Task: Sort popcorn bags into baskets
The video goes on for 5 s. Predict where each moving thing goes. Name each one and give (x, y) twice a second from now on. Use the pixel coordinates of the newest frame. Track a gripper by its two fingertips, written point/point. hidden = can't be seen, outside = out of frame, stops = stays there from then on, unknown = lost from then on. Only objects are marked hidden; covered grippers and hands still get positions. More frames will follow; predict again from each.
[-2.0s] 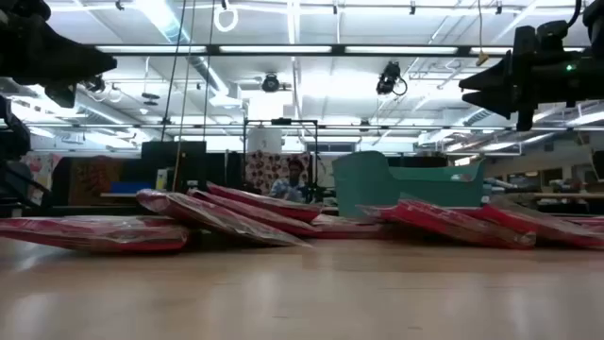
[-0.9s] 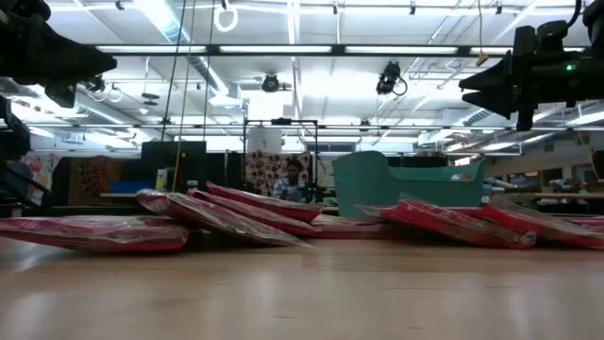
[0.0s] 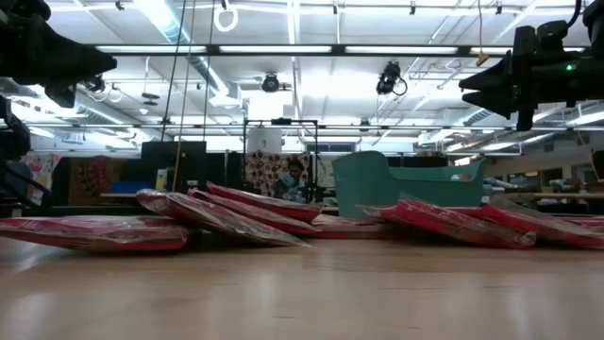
robot's left gripper: (116, 63)/(115, 61) (116, 63)/(115, 61) (116, 63)/(115, 61) (116, 63)/(115, 61) (116, 63)/(115, 61) (116, 63)/(115, 61) (121, 57)/(121, 55) (138, 51)/(138, 49) (141, 20)/(140, 14) (148, 28)/(145, 16) (148, 30)/(146, 19)
robot's right gripper: (458, 86)/(462, 98) (458, 86)/(462, 98) (458, 86)/(462, 98) (458, 86)/(462, 98) (458, 86)/(462, 98) (458, 85)/(462, 97) (461, 62)/(461, 77) (434, 90)/(436, 101) (394, 128)/(399, 132) (358, 157)/(367, 152) (338, 150)/(348, 143)

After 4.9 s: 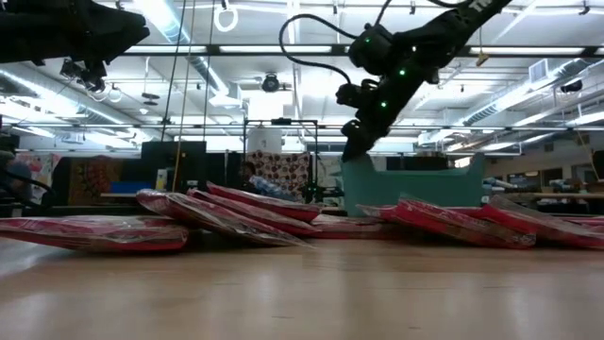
red popcorn bag: (568, 223) (568, 223) (568, 223) (568, 223) (568, 223) (568, 223) (520, 187) (422, 127) (416, 169) hidden hidden
robot's left gripper: (148, 30)/(146, 19) (149, 33)/(147, 22) (149, 29)/(146, 18) (146, 21)/(143, 11) (143, 15)/(141, 6) stops
robot's right gripper: (344, 159)/(353, 151) (336, 126)/(346, 123) (405, 155)/(414, 155) (501, 186)/(508, 177) (540, 221)/(547, 206) (563, 232)/(564, 224) (515, 179)/(515, 179) (418, 116)/(418, 115) (409, 163)/(409, 163) (409, 163)/(411, 157) (408, 144)/(418, 147)

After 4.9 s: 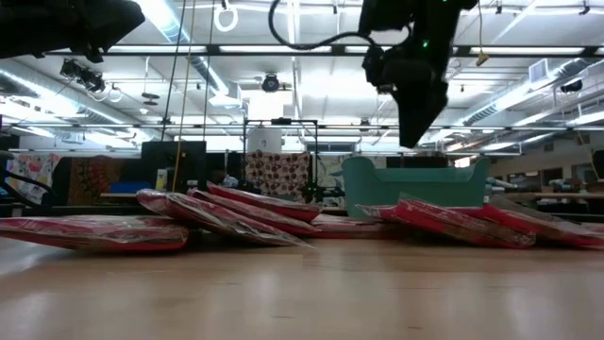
red popcorn bag: (597, 230) (597, 230) (597, 230) (598, 230) (599, 230) (536, 173) (457, 143) (424, 163) hidden hidden hidden
robot's right gripper: (403, 146)/(411, 148) (433, 169)/(445, 165) (573, 189)/(575, 173) outside outside (569, 163)/(569, 161) (451, 138)/(450, 135) (431, 160)/(430, 157) (424, 185)/(422, 181) (421, 171)/(419, 163) (428, 141)/(429, 135)

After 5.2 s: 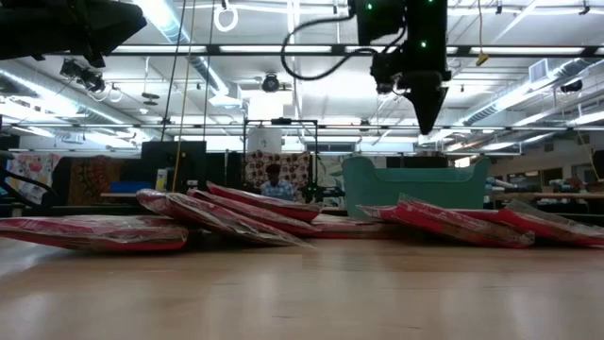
red popcorn bag: (451, 224) (451, 224) (451, 224) (449, 222) (440, 214) (431, 205) (422, 201) (433, 227) stops
robot's left gripper: (145, 20)/(143, 10) (145, 20)/(143, 10) (145, 20)/(143, 10) (145, 20)/(143, 10) (145, 20)/(143, 10) (145, 20)/(143, 10) (145, 20)/(143, 10) (145, 20)/(143, 10) (145, 21)/(143, 10) (148, 25)/(142, 12) (167, 47)/(161, 34)
robot's right gripper: (425, 135)/(429, 131) (397, 135)/(412, 139) (360, 173)/(378, 173) (364, 207)/(381, 198) (403, 224)/(412, 214) (427, 211)/(428, 210) (367, 144)/(367, 144) (359, 133)/(359, 133) (336, 132)/(345, 131) (367, 138)/(377, 129) (415, 134)/(421, 127)

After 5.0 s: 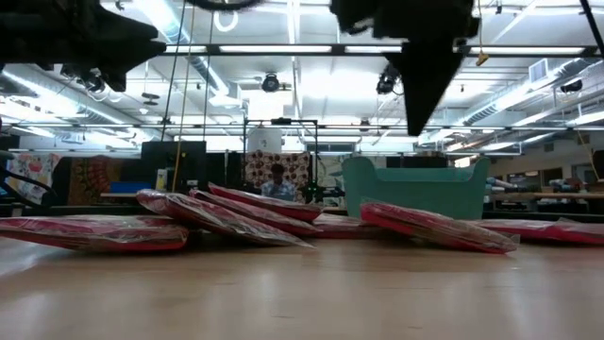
red popcorn bag: (437, 228) (437, 228) (437, 228) (437, 228) (437, 228) (437, 228) (444, 228) (438, 210) (423, 178) (421, 180) (407, 156)
robot's left gripper: (167, 47)/(161, 34) (185, 57)/(180, 45) (190, 56)/(186, 43) (190, 55)/(186, 43) (190, 56)/(186, 44) (190, 56)/(186, 44) (190, 56)/(186, 44) (190, 56)/(186, 44) (200, 69)/(195, 61) (231, 80)/(223, 71) (274, 112)/(266, 111)
robot's right gripper: (415, 134)/(421, 127) (435, 144)/(441, 143) (401, 155)/(407, 156) (369, 180)/(373, 176) (377, 219)/(369, 197) (382, 218)/(376, 205) (385, 220)/(384, 219) (380, 155)/(380, 155) (374, 133)/(374, 133) (372, 135)/(372, 135) (357, 90)/(357, 90)

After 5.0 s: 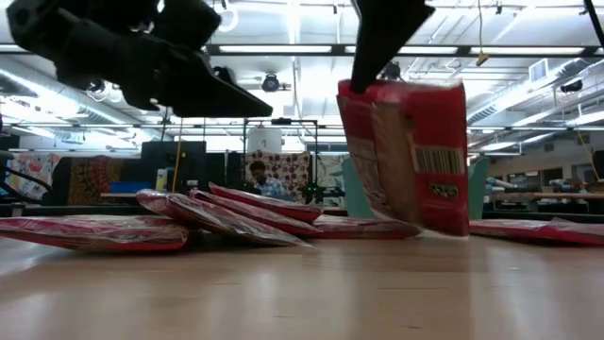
red popcorn bag: (407, 156) (396, 149) (385, 142) (378, 136) (366, 132) (360, 128) (360, 122) (362, 119) (362, 118) (371, 117) (384, 74)
red popcorn bag: (264, 203) (264, 203) (264, 203) (263, 203) (254, 201) (250, 200) (249, 200) (252, 201) (253, 201) (261, 203) (267, 205)
robot's left gripper: (274, 112)/(266, 111) (319, 122)/(312, 121) (341, 110)/(333, 107) (338, 109)/(337, 109) (329, 99)/(328, 98) (321, 89)/(321, 88) (322, 88)/(321, 87) (325, 81)/(324, 79) (324, 83)/(323, 81) (308, 88)/(305, 81) (273, 79)/(269, 71)
robot's right gripper: (357, 90)/(357, 90) (344, 72)/(344, 72) (328, 66)/(328, 66) (329, 58)/(329, 58) (382, 27)/(386, 34) (442, 34)/(441, 37) (447, 87)/(447, 96) (396, 106)/(400, 112) (379, 96)/(380, 98) (386, 93)/(387, 95) (394, 54)/(395, 53)

